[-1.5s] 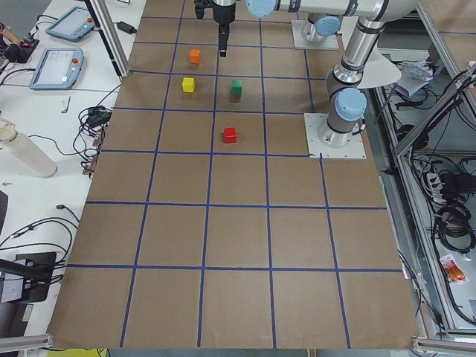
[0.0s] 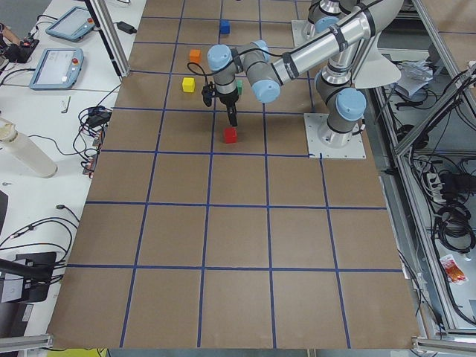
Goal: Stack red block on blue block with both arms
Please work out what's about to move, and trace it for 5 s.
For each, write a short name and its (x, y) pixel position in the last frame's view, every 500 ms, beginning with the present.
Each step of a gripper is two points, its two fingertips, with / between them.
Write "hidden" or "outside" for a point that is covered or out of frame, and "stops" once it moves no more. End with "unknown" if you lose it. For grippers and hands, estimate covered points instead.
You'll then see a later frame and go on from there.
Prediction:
red block: (230, 135) (230, 135) (230, 136) (224, 118) (217, 94) (216, 81) (216, 69) stops
right gripper: (234, 126)/(231, 118) (232, 132)/(231, 125) (230, 139)/(230, 132) (224, 121)/(224, 116) (217, 98)/(217, 93) (216, 85)/(216, 80) (216, 73)/(216, 68) (215, 68)/(214, 62) (214, 63)/(212, 57) (212, 58)/(211, 52) (217, 58)/(216, 51)

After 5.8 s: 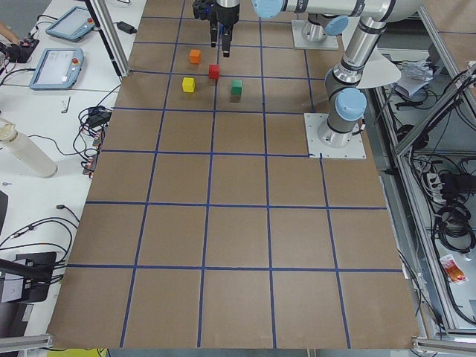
red block: (214, 71) (214, 71) (214, 72) (212, 69) (210, 66) (210, 45) (210, 19) hidden hidden hidden hidden
left gripper: (213, 47)/(213, 42) (214, 65)/(214, 59) (215, 74)/(214, 68) (213, 72)/(213, 67) (211, 69)/(211, 64) (210, 48)/(210, 44) (212, 21)/(212, 17) (217, 17)/(217, 13) (223, 13)/(223, 9) (225, 16)/(225, 12) (225, 19)/(225, 15)

